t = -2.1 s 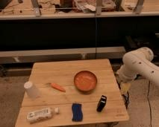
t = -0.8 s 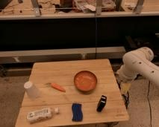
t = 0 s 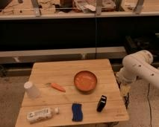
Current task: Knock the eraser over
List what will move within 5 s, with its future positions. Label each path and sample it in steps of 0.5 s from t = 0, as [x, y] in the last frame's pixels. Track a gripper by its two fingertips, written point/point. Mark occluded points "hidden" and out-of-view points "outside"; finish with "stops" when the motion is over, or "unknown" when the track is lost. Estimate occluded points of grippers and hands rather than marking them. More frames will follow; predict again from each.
robot's right gripper: [122, 93]/[117, 75] [122, 95]/[117, 77] [121, 96]/[116, 78] [120, 98]/[115, 80] [120, 99]/[114, 81] [119, 101]/[113, 82] [118, 102]/[112, 84] [117, 103]/[111, 85] [117, 105]/[110, 86] [117, 106]/[110, 87] [117, 107]/[109, 88]

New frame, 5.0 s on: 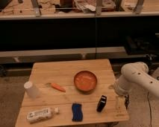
robot's right gripper: [117, 107]/[109, 88] [116, 108]/[109, 89] [114, 106]/[109, 93] [113, 105]/[110, 97] [111, 104]/[110, 99] [110, 104]/[108, 100] [108, 105]/[107, 101] [106, 106]/[105, 101] [105, 105]/[105, 101] [104, 105]/[103, 101] [103, 105]/[102, 101]

